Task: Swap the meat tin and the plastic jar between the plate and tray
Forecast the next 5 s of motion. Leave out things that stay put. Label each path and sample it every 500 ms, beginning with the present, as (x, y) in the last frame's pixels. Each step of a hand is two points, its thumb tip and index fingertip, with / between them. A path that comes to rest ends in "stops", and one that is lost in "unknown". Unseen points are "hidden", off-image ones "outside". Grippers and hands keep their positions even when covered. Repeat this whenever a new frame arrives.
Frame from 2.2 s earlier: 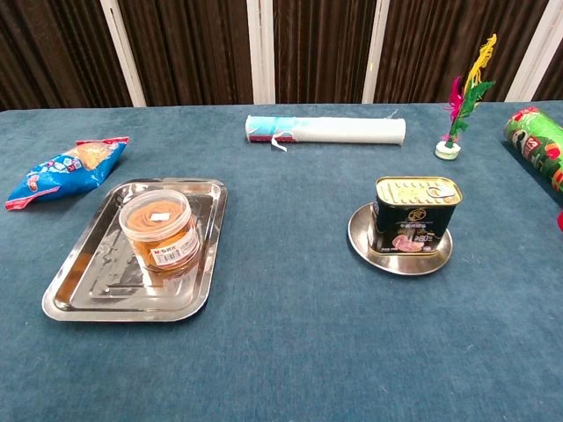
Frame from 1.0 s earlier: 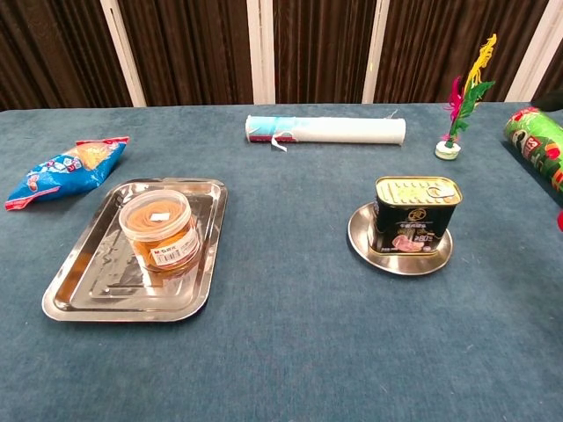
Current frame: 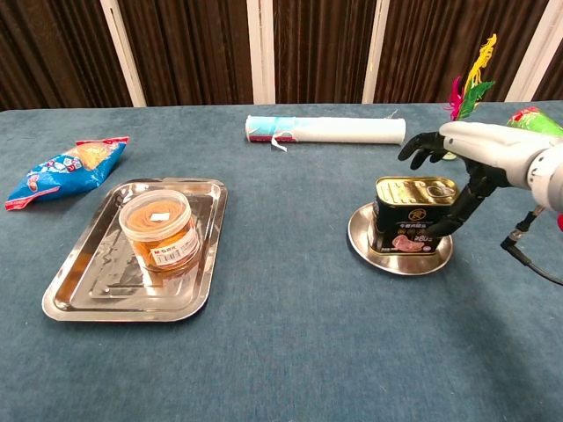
black meat tin: (413, 215) (413, 215) (393, 197) (336, 185) (272, 186) (261, 199) stops
left robot hand: outside outside outside outside outside outside outside outside outside (106, 236)/(143, 163) (161, 256)/(191, 200)
right robot hand: (427, 232)/(400, 158) (416, 225)/(407, 178) (392, 209)/(391, 159) (332, 201)/(334, 147) (266, 202)/(270, 150) (265, 216)/(257, 154) (317, 206)/(298, 114) outside outside outside outside

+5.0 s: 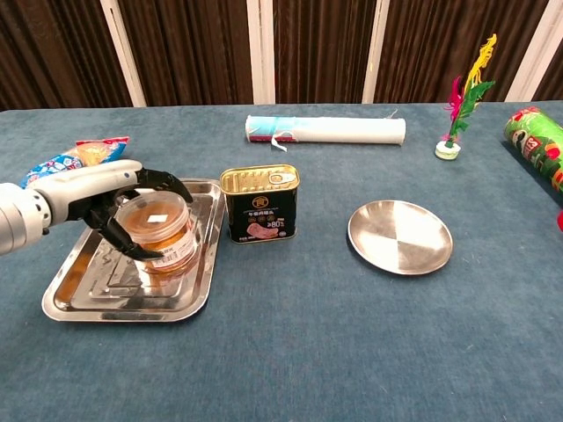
black meat tin: (260, 203) (260, 203) (260, 203) (260, 203) (260, 203) (260, 203) (260, 203) (260, 203) (260, 203) (254, 196) (217, 124)
plastic jar of rubber bands: (157, 231) (166, 217) (223, 219) (274, 265) (275, 272) stops
left robot hand: (161, 256)/(191, 200) (173, 235)/(201, 186) (229, 243)/(262, 187) (281, 297)/(314, 234) (287, 270)/(320, 193) (296, 203)/(325, 117) (238, 186)/(252, 120) (243, 208)/(257, 144) (257, 221)/(271, 162) (249, 203)/(258, 168) (211, 114)/(212, 93)

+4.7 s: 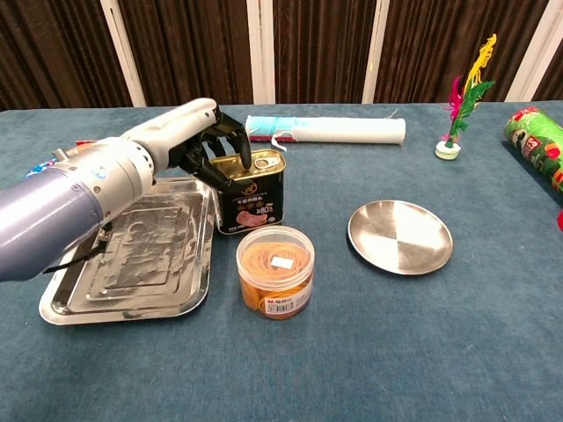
black meat tin: (249, 191) (196, 80) (103, 140) (121, 204) (141, 220) stops
left robot hand: (240, 191)/(247, 167) (191, 62)/(188, 43) (91, 124)/(98, 107) (112, 198)/(121, 175) (114, 230)/(150, 156) outside outside outside outside outside outside
right robot hand: outside outside outside outside outside outside (463, 268)/(376, 126) (391, 280)/(315, 149) (322, 298)/(257, 181) (306, 308)/(247, 203) (303, 313)/(255, 224)

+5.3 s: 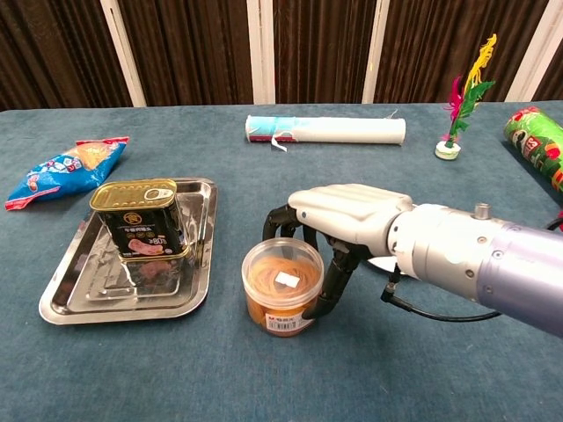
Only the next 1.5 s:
plastic jar of rubber bands: (282, 287) (332, 227) (387, 211) (402, 220)
right robot hand: (304, 316)/(267, 239) (351, 253)/(318, 180) (405, 234)/(371, 166) (428, 243)/(382, 160)

